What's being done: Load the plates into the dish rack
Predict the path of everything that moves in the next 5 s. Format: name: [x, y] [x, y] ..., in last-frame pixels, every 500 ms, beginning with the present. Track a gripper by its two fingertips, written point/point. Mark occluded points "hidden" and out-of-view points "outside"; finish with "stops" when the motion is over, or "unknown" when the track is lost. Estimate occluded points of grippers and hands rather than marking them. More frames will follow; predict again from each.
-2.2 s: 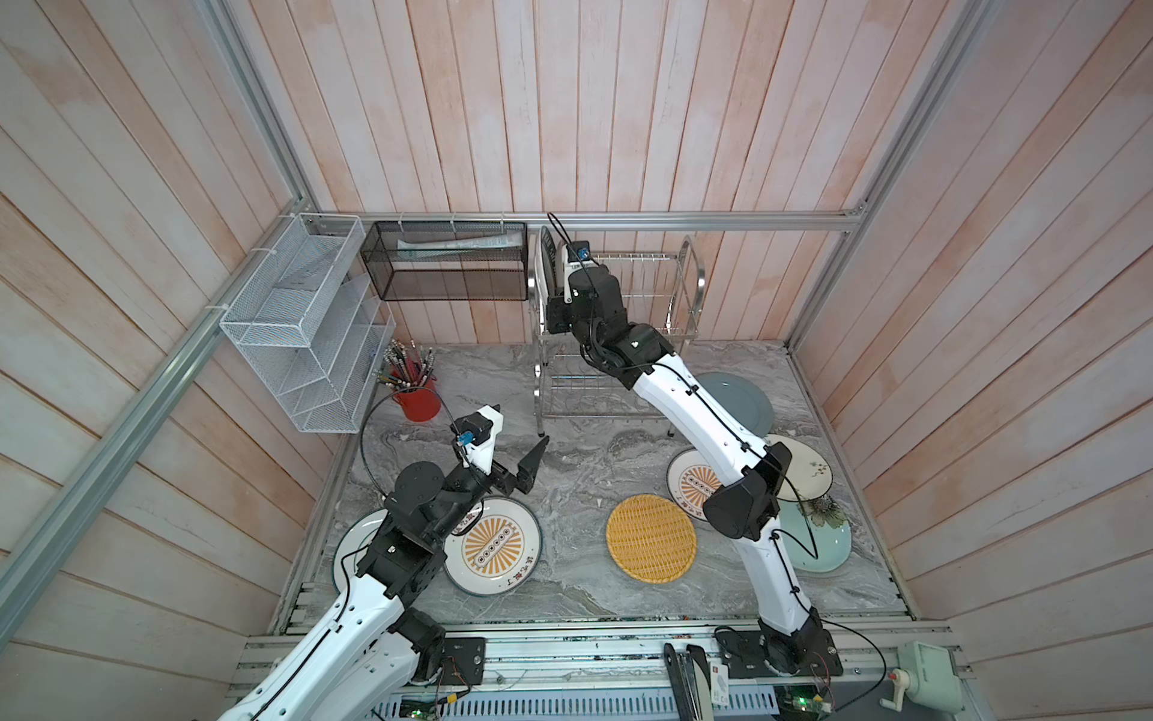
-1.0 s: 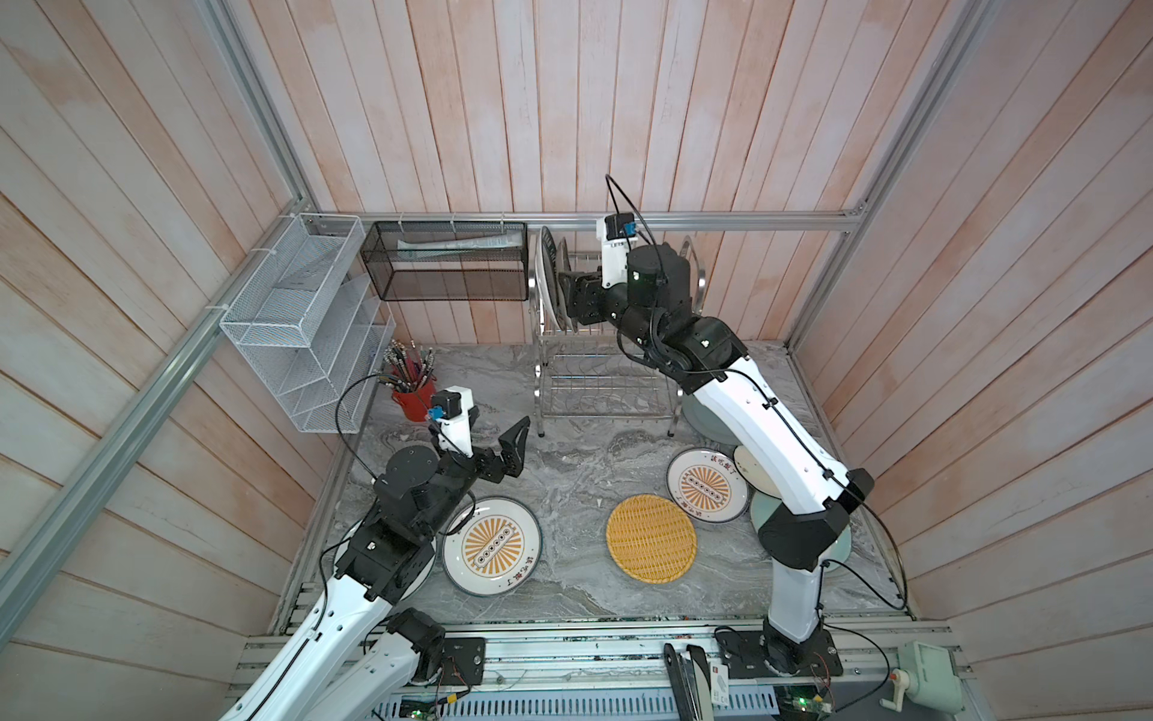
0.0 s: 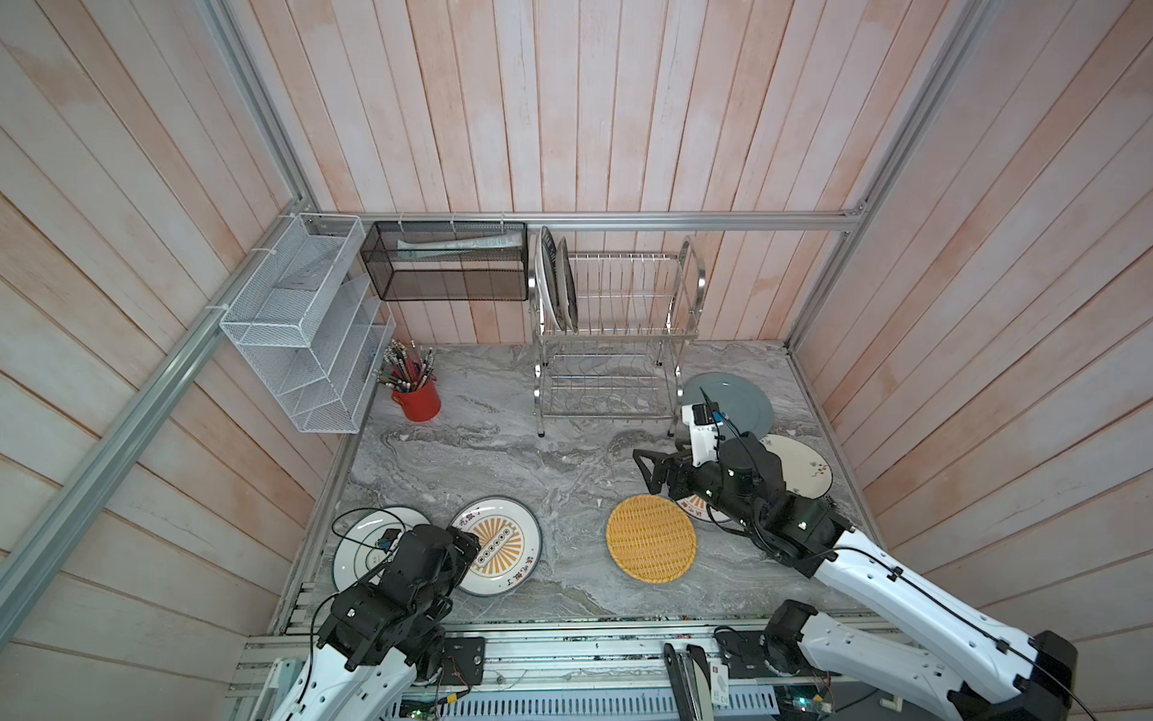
white plate with orange sunburst: [492, 544] [492, 544] [514, 522] [528, 508] [530, 507] [531, 504] [533, 490] [535, 473] stops
robot's left gripper: [449, 583]/[475, 539] [453, 591]/[478, 547] [481, 558]/[509, 524] [501, 536]/[517, 514] [500, 535]/[506, 523] [502, 525]/[503, 524] [488, 504]/[489, 502] [502, 478]/[504, 477] stops
robot's right gripper: [634, 453]/[674, 443] [636, 462]/[674, 450] [633, 469]/[670, 456] [621, 481]/[654, 464] [625, 492]/[656, 474] [627, 489]/[660, 473] [611, 518]/[643, 479] [569, 552]/[585, 501] [548, 528]/[556, 498] [541, 514]/[546, 499] [539, 510]/[539, 507]

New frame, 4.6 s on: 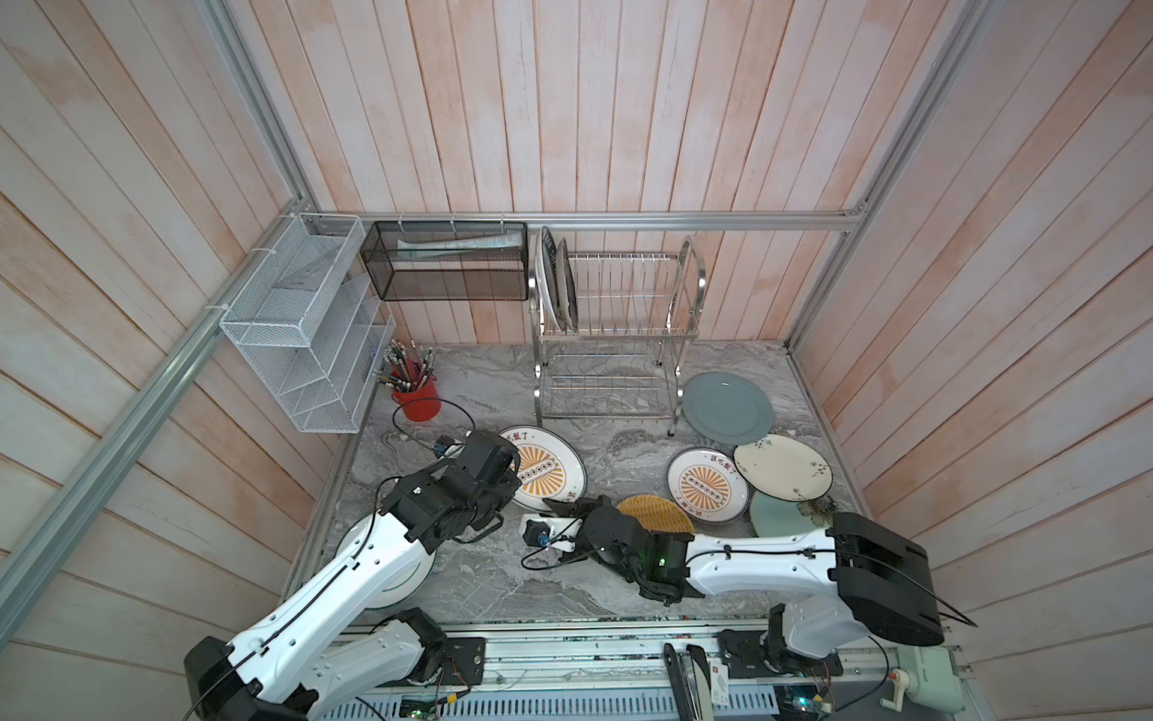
white plate with orange sunburst: [539, 467] [539, 470] [571, 440] [601, 438] [631, 436] [661, 434] [666, 415] [670, 397] [671, 310] [648, 276] [618, 283]
robot's left gripper: [504, 485]/[506, 484] [508, 485]/[510, 483] [492, 468]/[526, 452] [502, 447]/[540, 441] [523, 398]/[559, 402] [542, 396]/[570, 403] [556, 414]/[582, 424] [517, 423]/[549, 420] [483, 434]/[519, 449] [463, 469]/[502, 493] [463, 469]/[502, 488]
robot's right gripper: [540, 515]/[544, 500] [539, 510]/[540, 506] [570, 478]/[572, 475] [624, 454]/[626, 452] [651, 461]/[653, 459] [663, 464]/[666, 462] [672, 458]/[675, 457] [668, 423]/[672, 422] [683, 313]/[686, 311] [646, 290]/[648, 288] [622, 293]/[624, 291]

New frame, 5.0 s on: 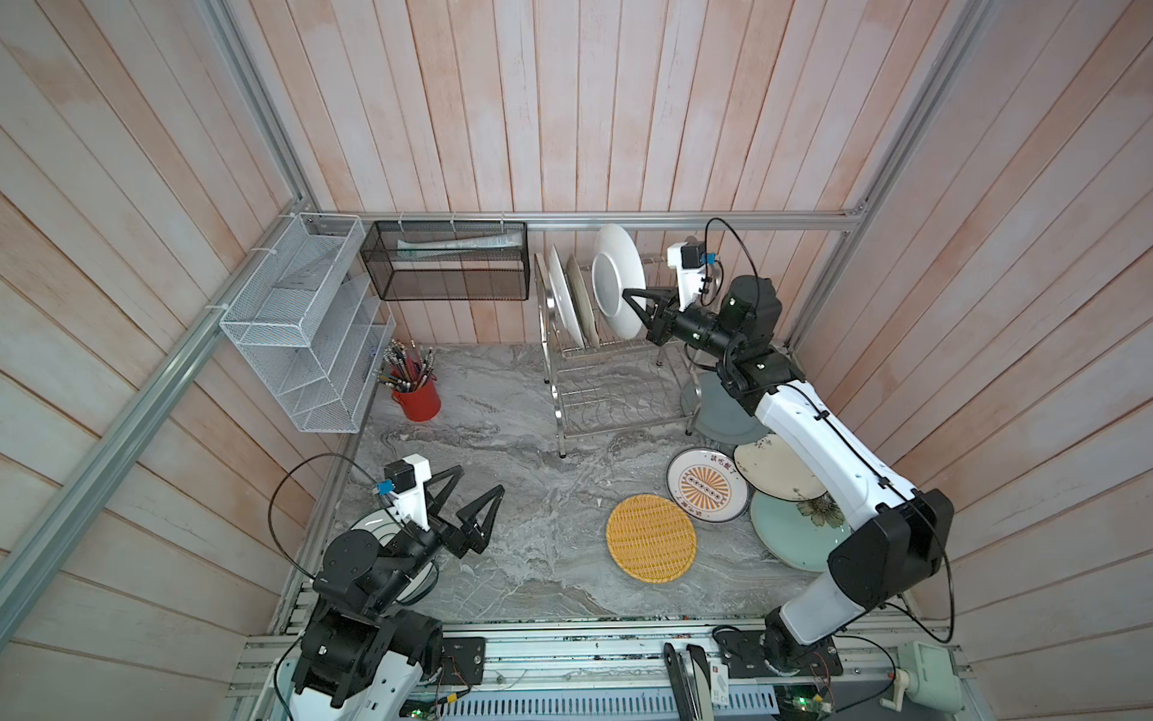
white plate with orange sunburst: [618, 283] [603, 278] [607, 281] [606, 288] [602, 287] [596, 283] [595, 287] [600, 292] [599, 293] [587, 296] [587, 296]
robot's right gripper: [622, 293]/[624, 291] [609, 284]/[610, 283] [608, 287]/[610, 287] [607, 294]/[609, 294] [599, 294]/[602, 293] [591, 289]/[593, 288] [590, 293]/[593, 293] [596, 305]/[600, 304] [590, 323]/[607, 316] [593, 326]/[611, 319] [599, 320]/[620, 312]

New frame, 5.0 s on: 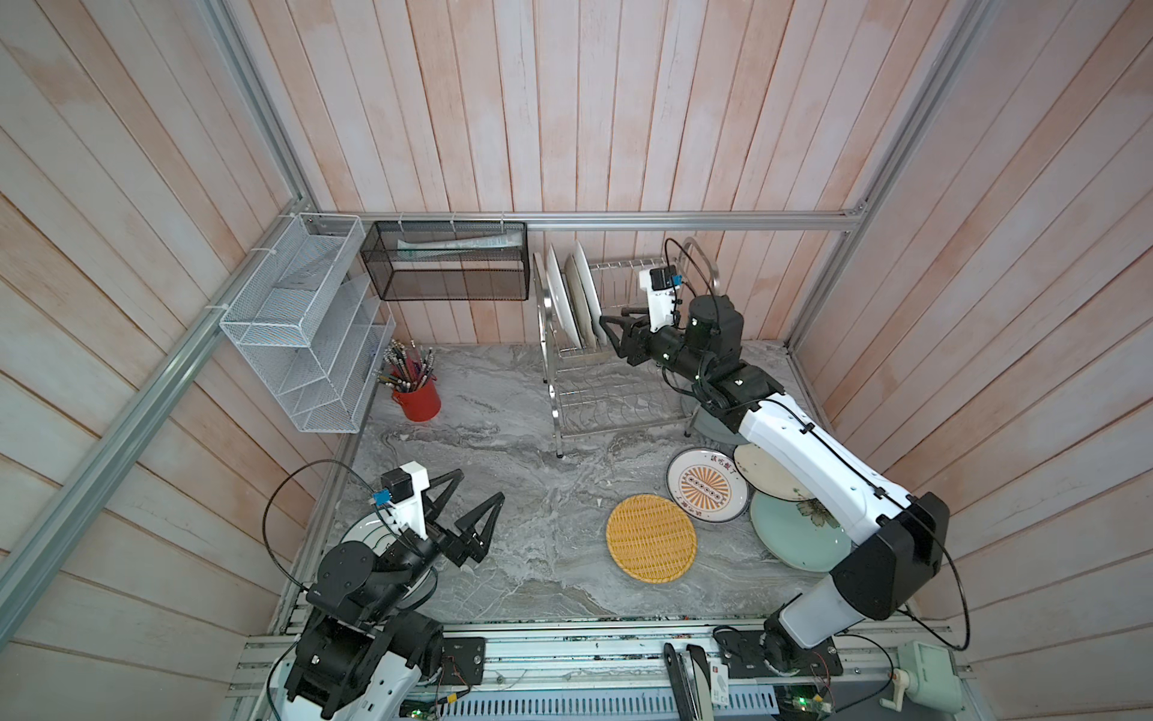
white plate with black characters: [384, 555] [384, 555] [384, 555] [384, 555] [391, 550] [423, 535] [485, 503] [490, 501] stops
robot's left gripper: [463, 472]/[503, 495] [463, 484]/[500, 478] [430, 541]/[463, 502] [416, 543]/[447, 503] [435, 527]/[467, 494] [465, 508]/[495, 479] [518, 493]/[549, 470] [505, 480]/[537, 457] [448, 546]/[474, 512] [452, 551]/[466, 527] [465, 537]/[471, 526]
robot's right gripper: [599, 320]/[620, 312] [627, 345]/[664, 332] [627, 436]/[661, 422] [607, 504]/[638, 480] [615, 523]/[644, 498] [617, 522]/[647, 497] [618, 522]/[648, 499] [622, 514]/[655, 495] [618, 515]/[649, 492] [612, 522]/[641, 496] [611, 522]/[640, 496]

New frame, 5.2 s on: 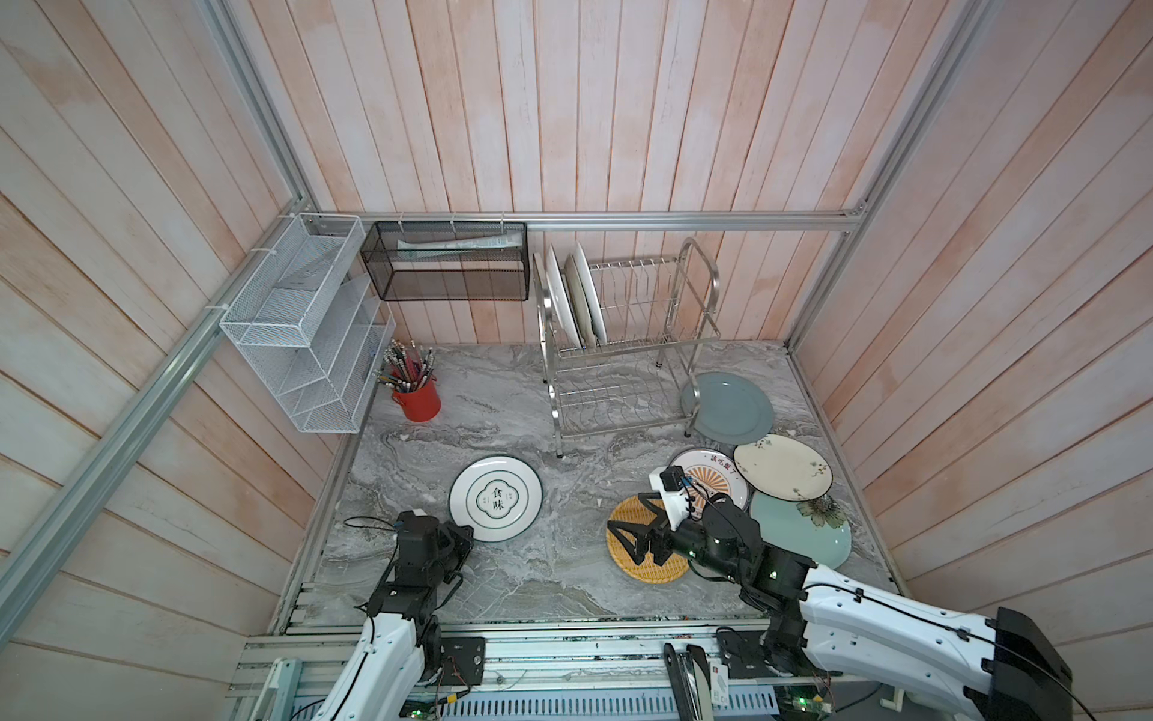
white plate with black characters: [495, 497] [501, 492] [501, 472] [509, 468] [517, 464] [519, 465] [584, 426] [667, 401] [703, 389] [690, 375] [661, 339]
robot's left gripper: [469, 533]/[471, 529] [470, 521]/[470, 520] [467, 499]/[468, 497] [483, 486]/[484, 485] [482, 485]/[483, 484] [484, 485]/[485, 483] [477, 476]/[511, 450] [532, 462]/[575, 458] [531, 424]/[573, 414] [518, 427]/[558, 416] [493, 430]/[532, 417]
robot's right gripper: [609, 523]/[638, 497] [598, 523]/[628, 491] [553, 546]/[573, 491] [521, 526]/[526, 496] [517, 512]/[519, 501] [518, 503]/[519, 500] [568, 464]/[570, 461] [684, 421]/[687, 419] [697, 424]/[700, 422] [697, 409]/[700, 407] [655, 378]/[659, 376]

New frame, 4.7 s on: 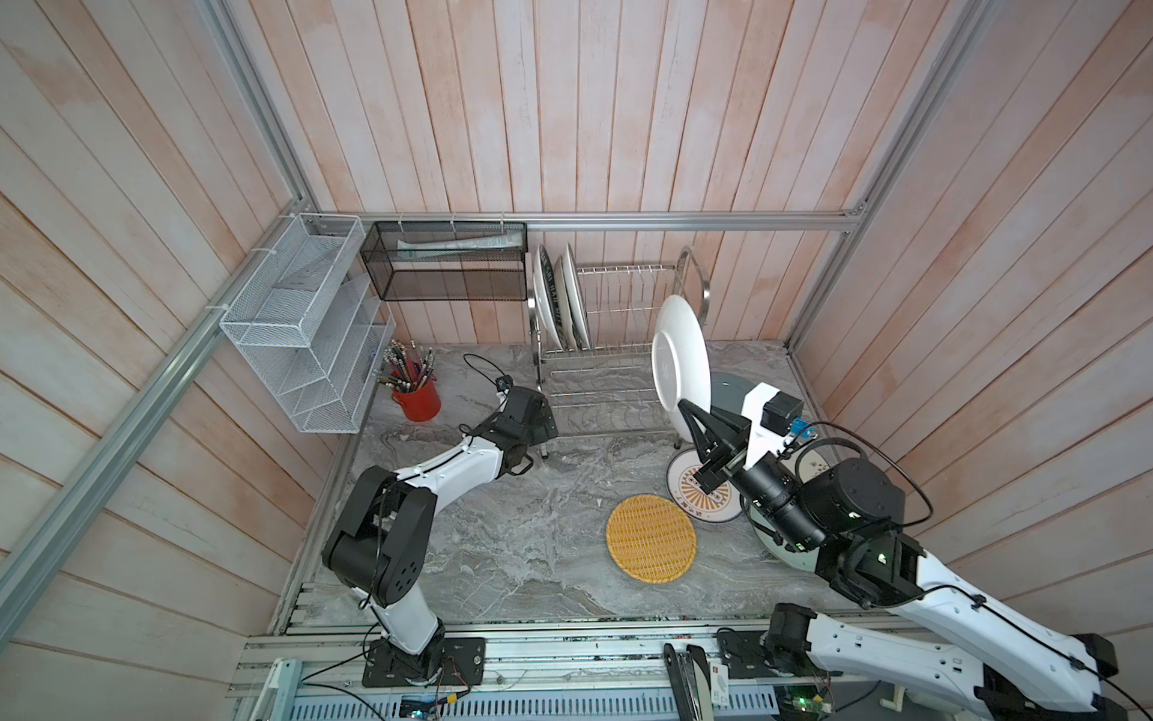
white plate with black characters: [681, 368] [648, 319] [605, 294] [591, 290] [589, 294] [586, 298] [584, 301] [577, 301] stops
robot's left gripper: [506, 429]/[546, 417] [498, 420]/[538, 407] [456, 440]/[501, 433] [454, 468]/[499, 466] stops
robot's right gripper: [681, 402]/[684, 399] [642, 347]/[645, 345] [597, 309]/[601, 308] [577, 297]/[580, 297] [576, 300]/[579, 300] [573, 303]/[576, 303] [574, 306]/[577, 306] [564, 312]/[578, 309] [560, 308]/[580, 305] [587, 316]/[617, 310] [715, 380]/[759, 387]

